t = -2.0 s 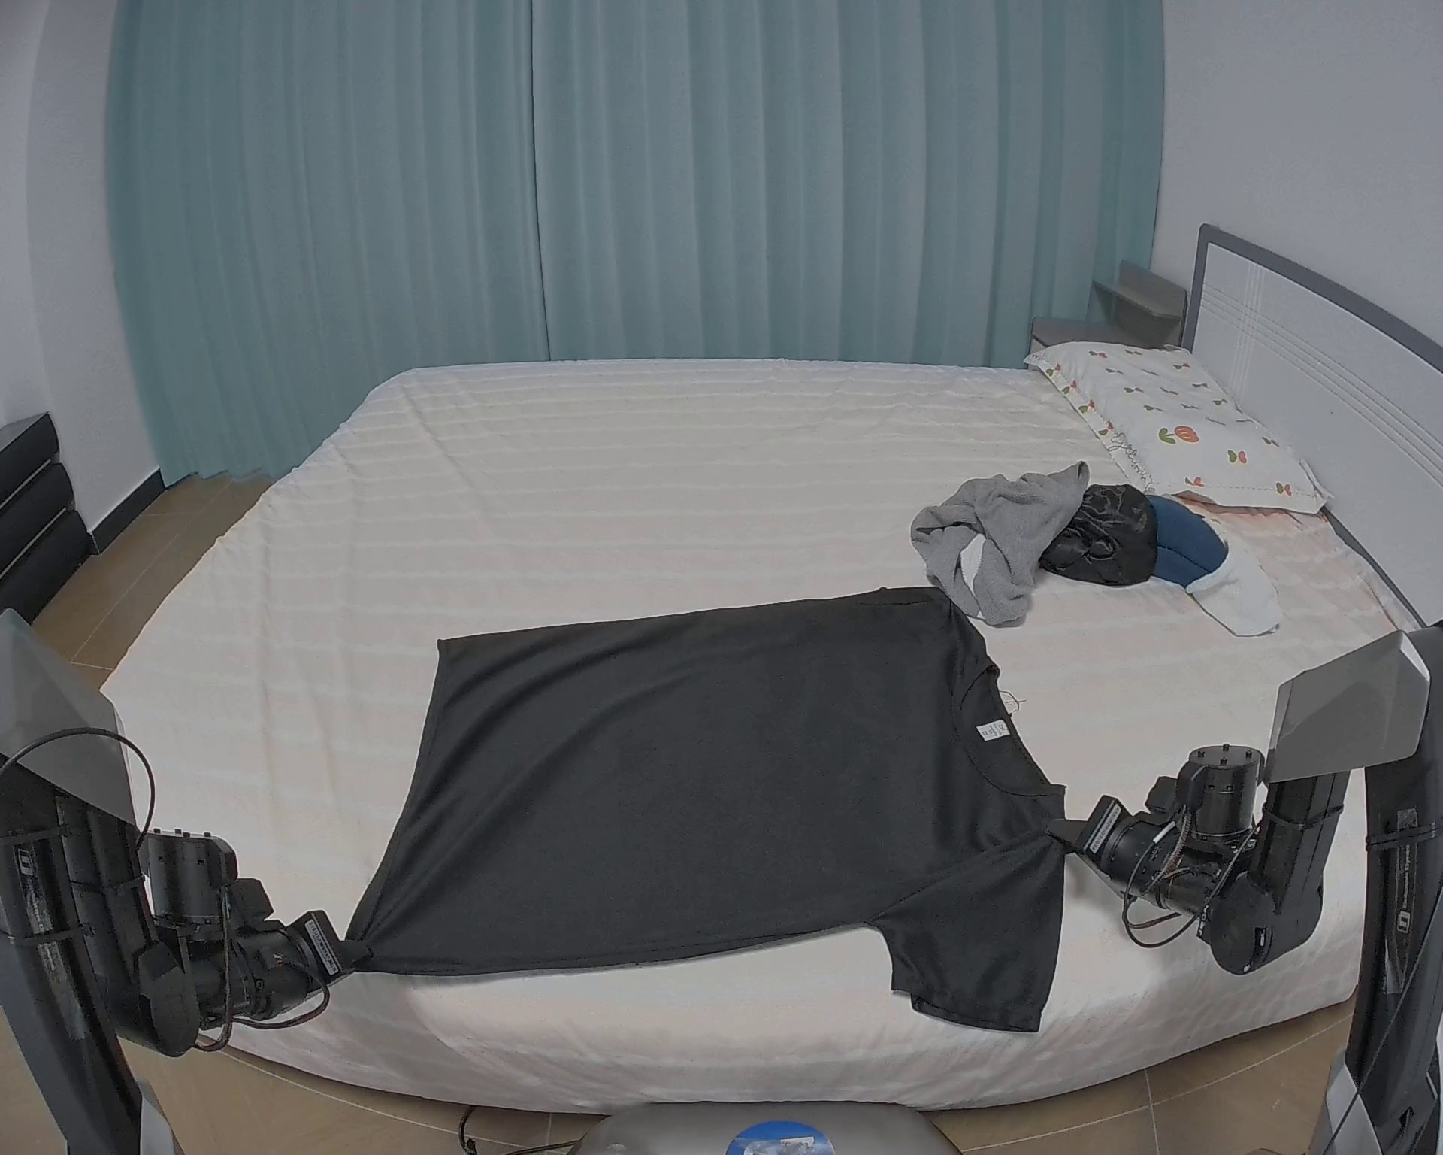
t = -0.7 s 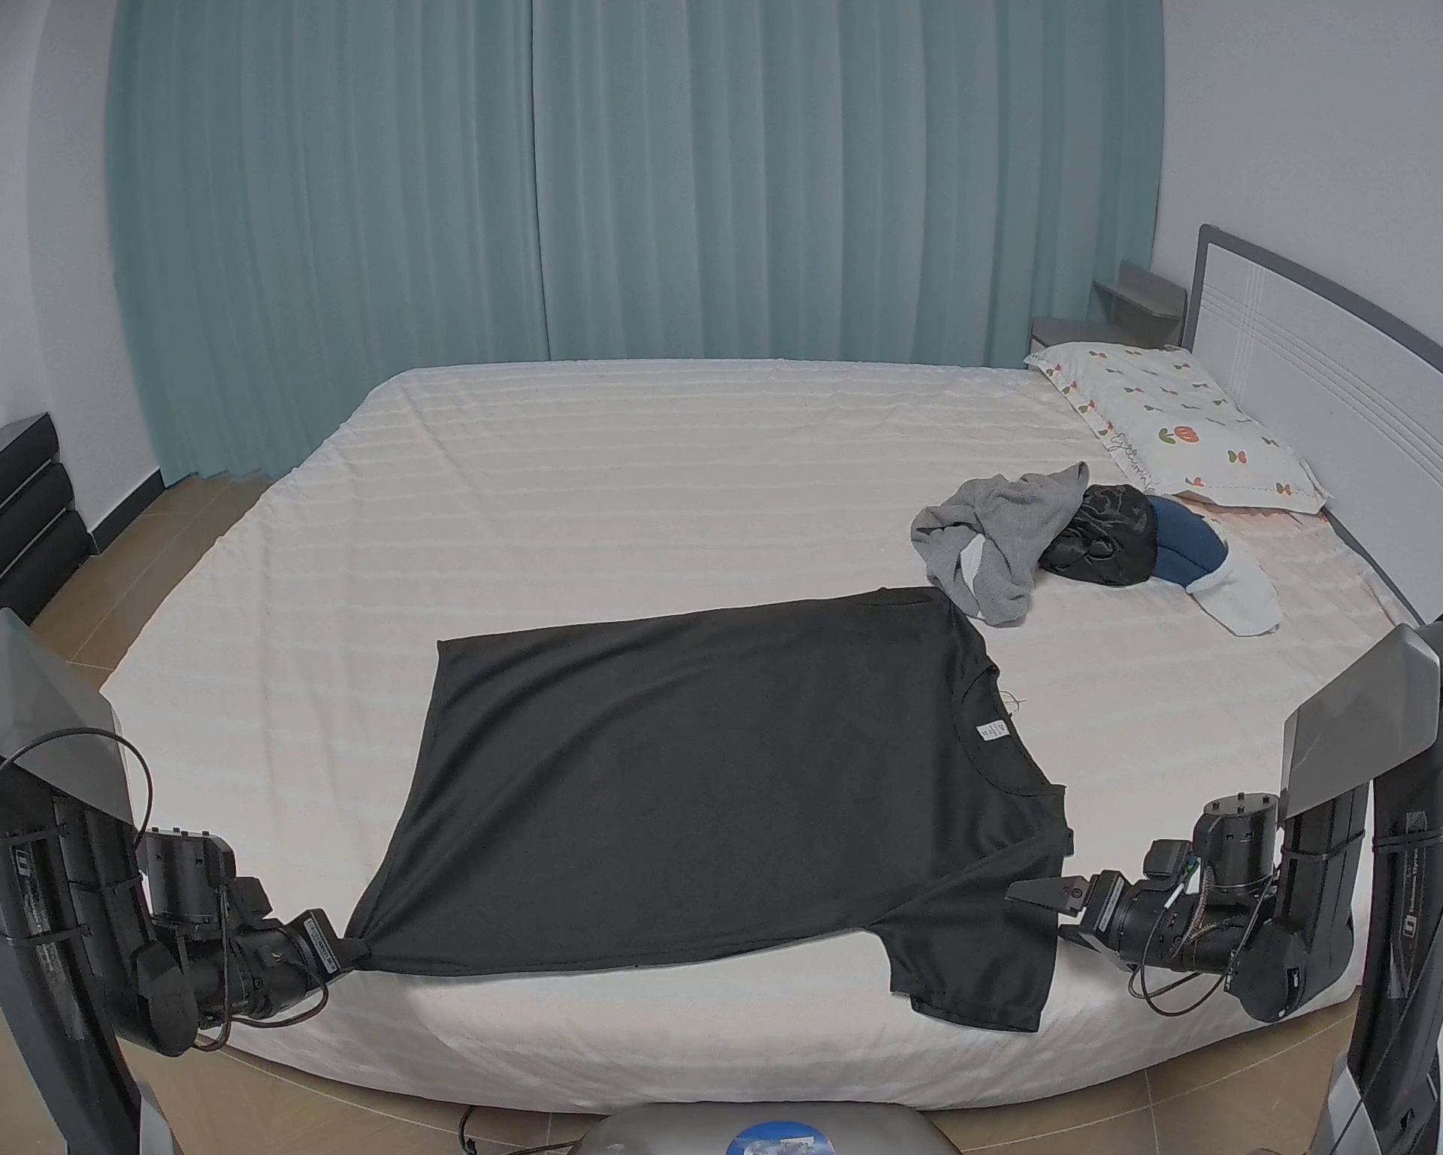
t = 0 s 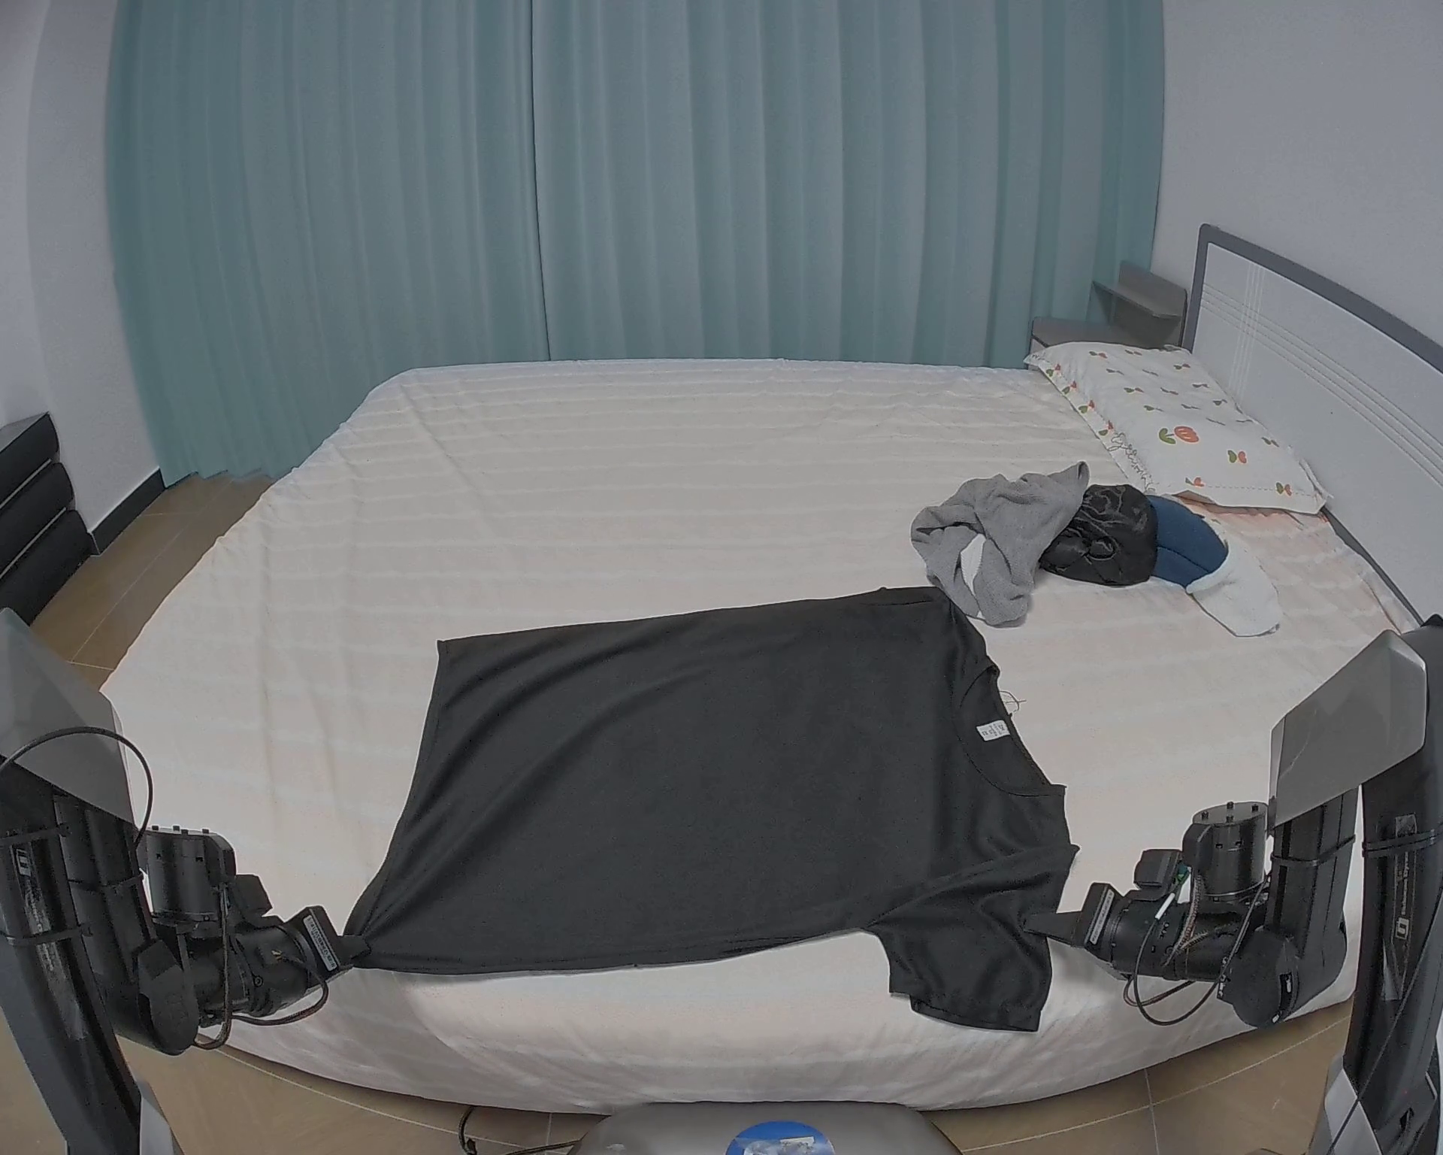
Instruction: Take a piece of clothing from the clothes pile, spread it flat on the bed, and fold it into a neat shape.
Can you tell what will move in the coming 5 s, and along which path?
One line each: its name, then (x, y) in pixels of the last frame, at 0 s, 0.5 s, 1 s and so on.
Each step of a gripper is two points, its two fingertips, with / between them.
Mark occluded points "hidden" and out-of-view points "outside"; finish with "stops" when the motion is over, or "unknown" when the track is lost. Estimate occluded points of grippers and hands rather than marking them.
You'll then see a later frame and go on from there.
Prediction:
black T-shirt: (726, 794) (728, 799) (728, 805) (733, 832) (734, 856) (735, 879) (736, 873) (737, 859) (735, 834) stops
robot's left gripper: (359, 947)/(363, 945) (349, 944)/(353, 942) (341, 953)/(345, 951) (337, 979)/(341, 978) (326, 1017)/(331, 1017) (318, 1038)/(323, 1038) (309, 1053)/(314, 1053) (295, 958)/(299, 957) (311, 866)/(315, 864) (303, 887)/(307, 885) (298, 884)/(302, 882)
robot's right gripper: (1033, 912)/(1035, 914) (1074, 927)/(1077, 929) (1085, 956)/(1088, 957) (1109, 999)/(1112, 999) (1122, 1024)/(1125, 1024) (1132, 1058)/(1136, 1056) (1143, 1075)/(1147, 1073) (1154, 988)/(1158, 987) (1150, 879)/(1154, 879) (1145, 859)/(1149, 859) (1138, 852)/(1142, 852)

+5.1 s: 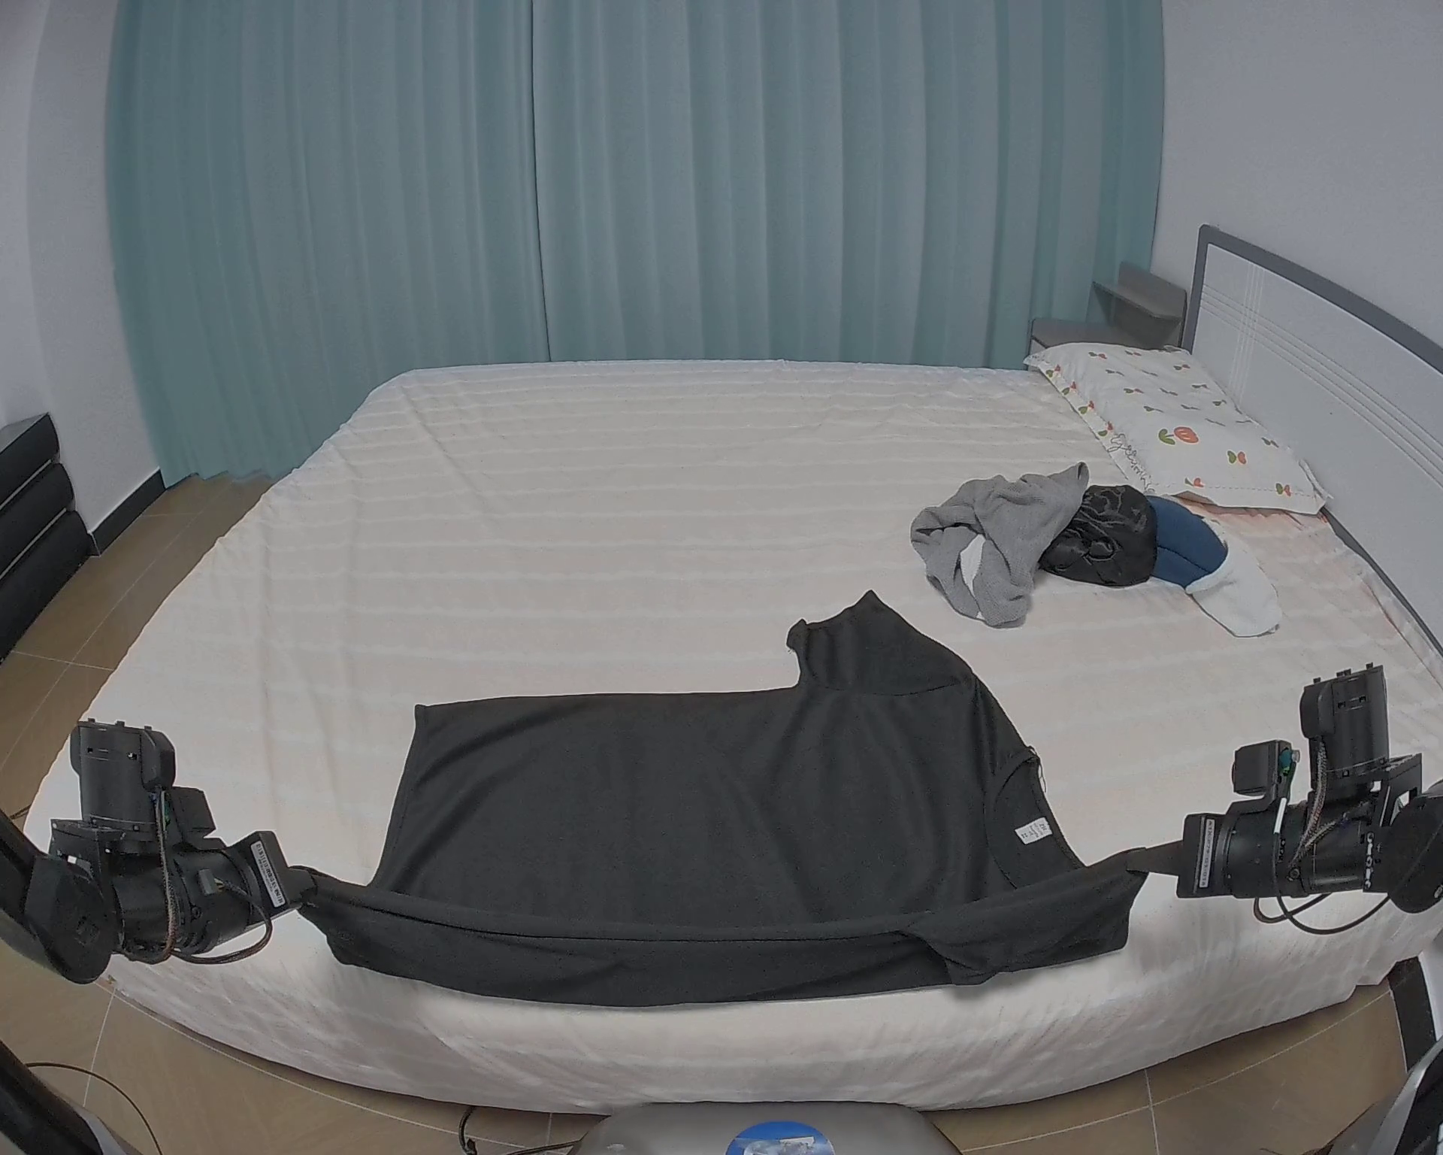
robot's left gripper: (303, 884)/(308, 882) (336, 868)/(340, 866) (368, 862)/(372, 860) (361, 868)/(421, 834) (342, 861)/(413, 807) (343, 872)/(411, 813) (364, 898)/(428, 837) (392, 880)/(395, 876) (377, 879)/(380, 875) (377, 879)/(381, 876) (370, 868)/(374, 865)
robot's right gripper: (1136, 848)/(1139, 848) (1107, 824)/(1111, 824) (1081, 817)/(1085, 818) (1055, 821)/(1084, 827) (1050, 820)/(1117, 849) (1055, 820)/(1115, 856) (1049, 829)/(1109, 864) (1041, 803)/(1100, 833) (1022, 823)/(1078, 848) (1040, 860)/(1051, 863) (1067, 841)/(1070, 842)

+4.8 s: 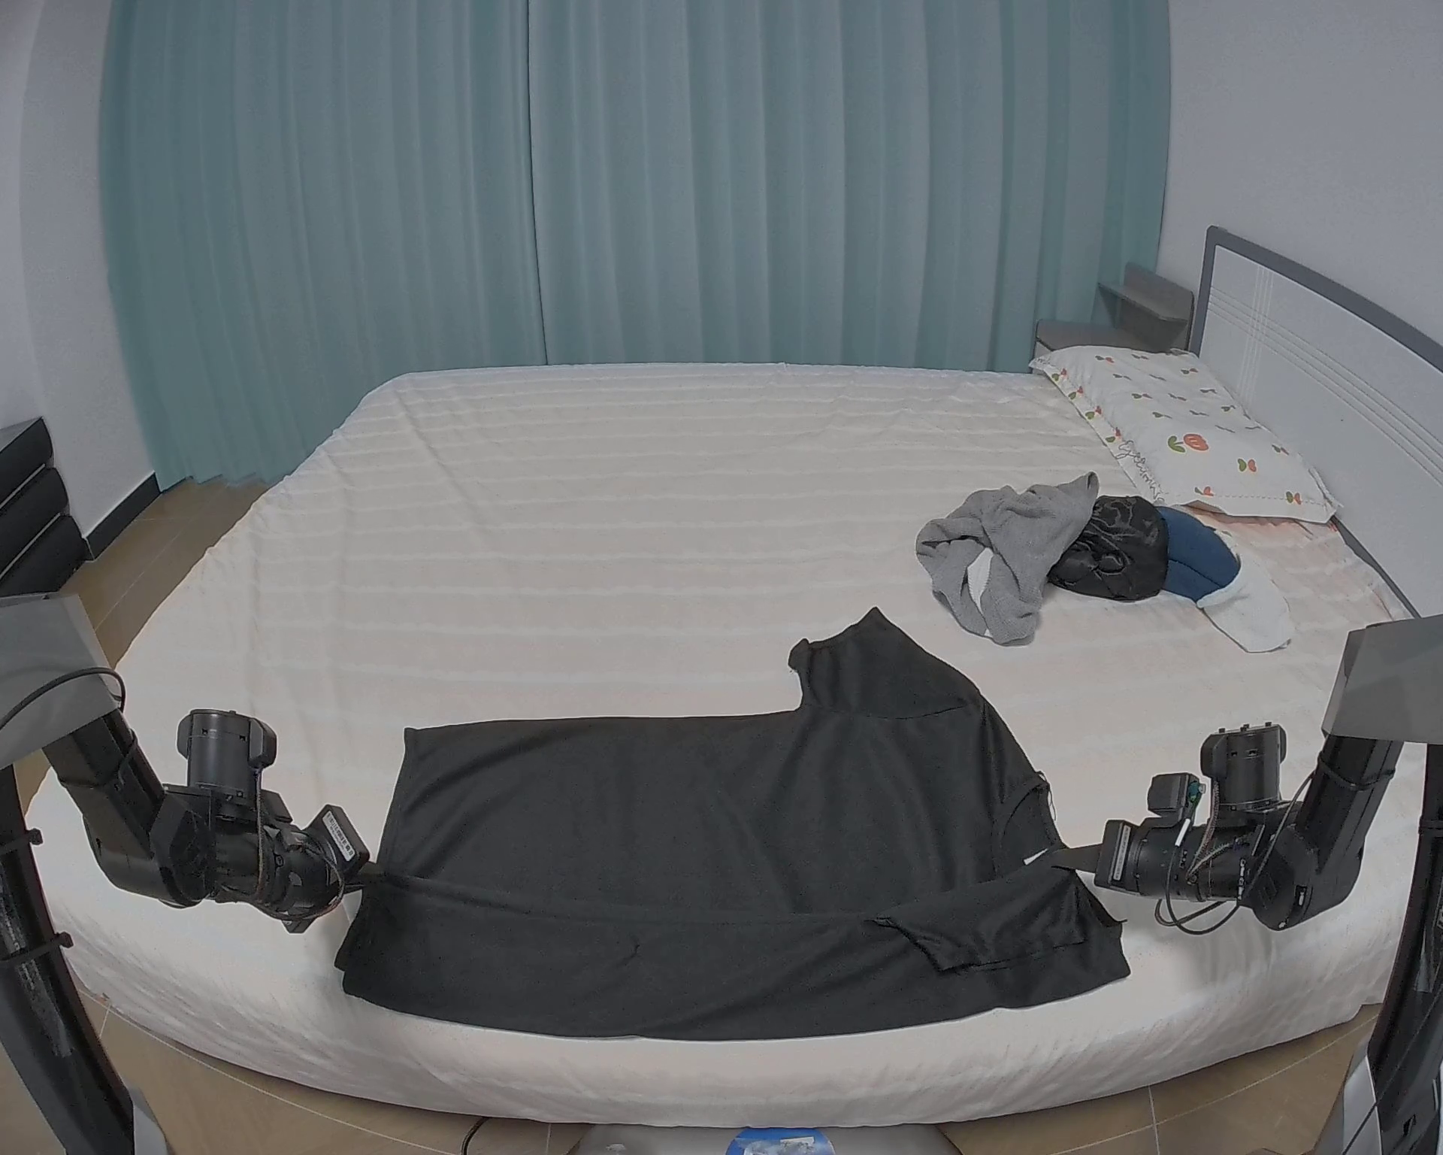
black T-shirt: (733, 857) (733, 853) (733, 853) (733, 853) (733, 850) (732, 837) (731, 824) stops
robot's left gripper: (376, 878)/(379, 874) (361, 855)/(364, 851) (369, 871)/(372, 867) (346, 906)/(408, 845) (343, 900)/(390, 827) (323, 906)/(365, 831) stops
robot's right gripper: (1058, 848)/(1061, 849) (1074, 836)/(1077, 836) (1066, 831)/(1069, 832) (1040, 820)/(1084, 842) (1029, 822)/(1078, 878) (997, 873)/(1048, 934) (984, 858)/(1031, 919) (977, 861)/(1024, 921) (971, 840)/(1019, 899) (965, 848)/(1012, 905) (995, 873)/(998, 876)

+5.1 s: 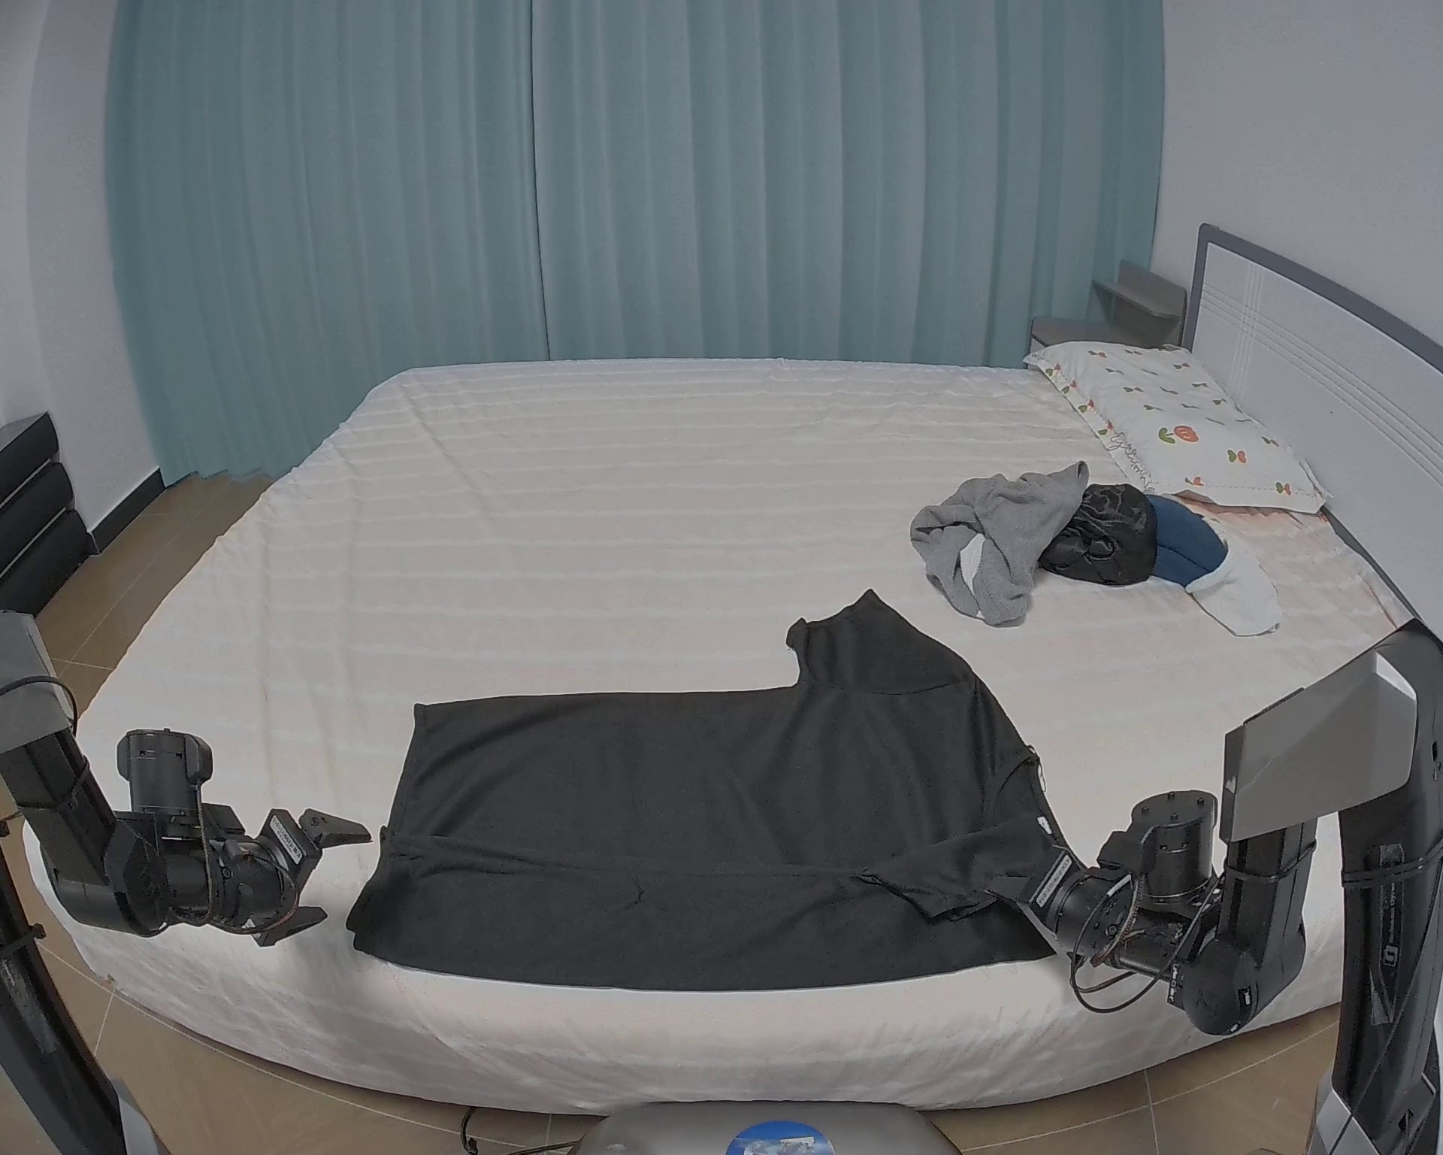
black T-shirt: (730, 821) (730, 821) (730, 821) (730, 821) (730, 821) (730, 843) (730, 866) (730, 880) stops
robot's left gripper: (324, 912)/(367, 837) (324, 912)/(367, 837) (324, 912)/(367, 837) (324, 911)/(367, 836) (323, 910)/(366, 834) (322, 908)/(364, 832) (323, 906)/(364, 830) (321, 905)/(362, 827) (316, 879)/(356, 800) (335, 782)/(378, 706) (372, 741)/(423, 684)
robot's right gripper: (995, 875)/(998, 878) (1004, 905)/(1007, 909) (984, 886)/(1034, 936) (995, 805)/(1042, 866) (1015, 802)/(1053, 869) (1031, 776)/(1062, 851) (1044, 763)/(1074, 839) (1044, 762)/(1074, 838) (1047, 759)/(1076, 835) (1044, 768)/(1074, 844) (1039, 788)/(1069, 863)

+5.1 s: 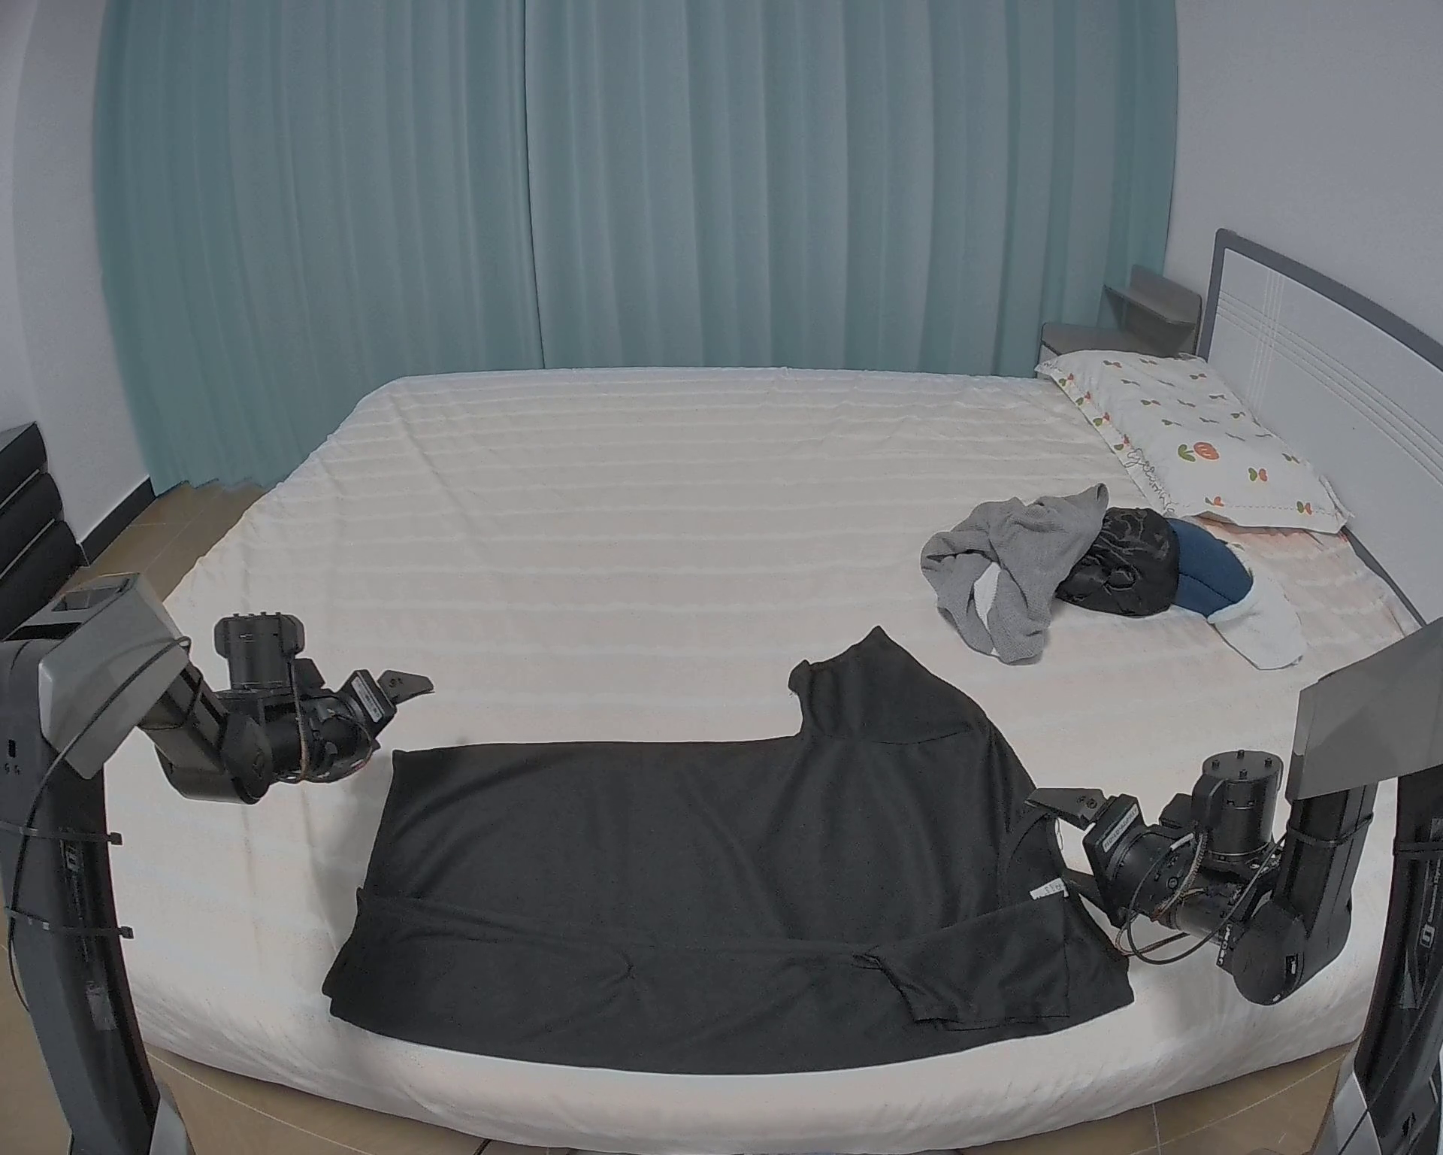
black T-shirt: (730, 887) (730, 886) (730, 886) (729, 885) (728, 884) (728, 884) (726, 883) (724, 872) stops
robot's left gripper: (379, 744)/(432, 688) (392, 759)/(446, 707) (411, 742)/(417, 737) (402, 733)/(405, 730) (398, 723)/(400, 720) (394, 726)/(396, 722) (392, 724)/(395, 721) (379, 700)/(382, 697) (360, 691)/(363, 688) stops
robot's right gripper: (1038, 788)/(1068, 863) (1032, 792)/(1063, 866) (1031, 776)/(1064, 847) (992, 723)/(1045, 779) (948, 640)/(1011, 683) (935, 664)/(996, 702) (971, 694)/(974, 696) (985, 662)/(988, 665) (1000, 638)/(1003, 641) (1004, 634)/(1007, 636) (1005, 648)/(1008, 651)

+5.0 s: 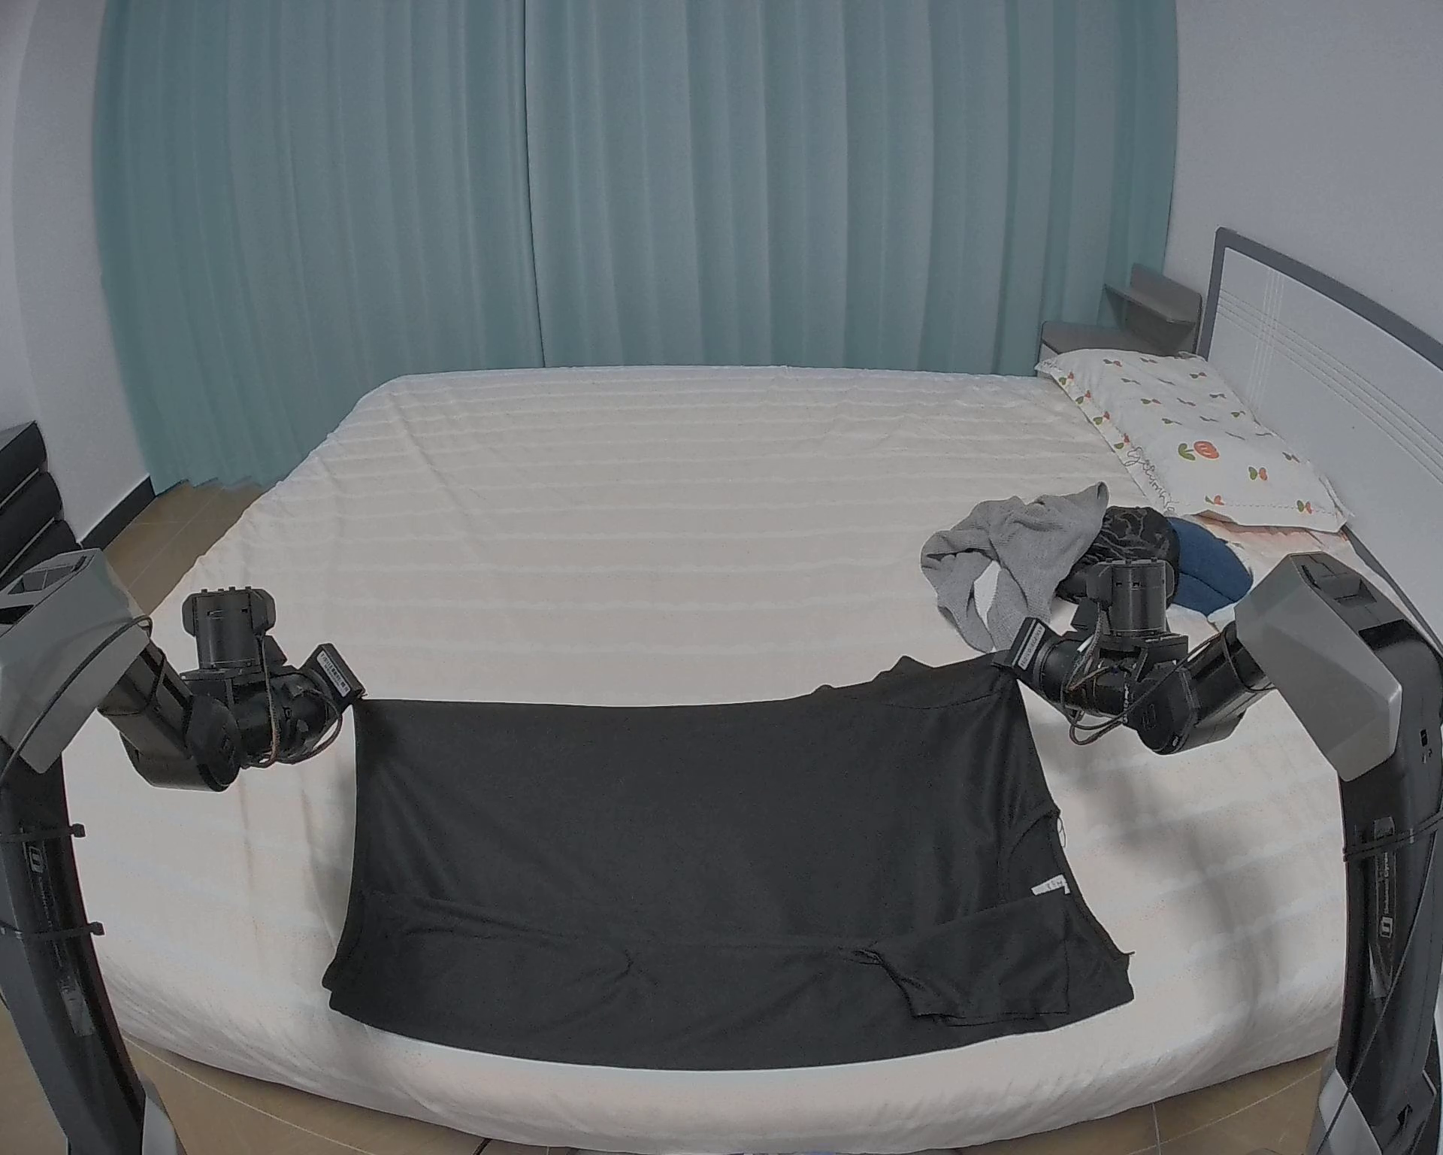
black T-shirt: (719, 864) (721, 884) (726, 911) (728, 930) stops
robot's left gripper: (357, 694)/(360, 690) (348, 724)/(352, 721) (343, 787)/(346, 785) (351, 860)/(355, 859) (328, 888)/(385, 863) (322, 842)/(383, 787) (360, 835)/(416, 776) (387, 820)/(391, 816) (378, 811)/(381, 807) stops
robot's right gripper: (1006, 649)/(1009, 652) (1027, 693)/(1030, 695) (1045, 764)/(1048, 765) (1046, 849)/(1050, 850) (1030, 846)/(1072, 854) (1019, 757)/(1079, 801) (1018, 749)/(1067, 808) (1019, 767)/(1069, 825) (1012, 765)/(1062, 821) (1044, 787)/(1048, 791) (1056, 778)/(1060, 782)

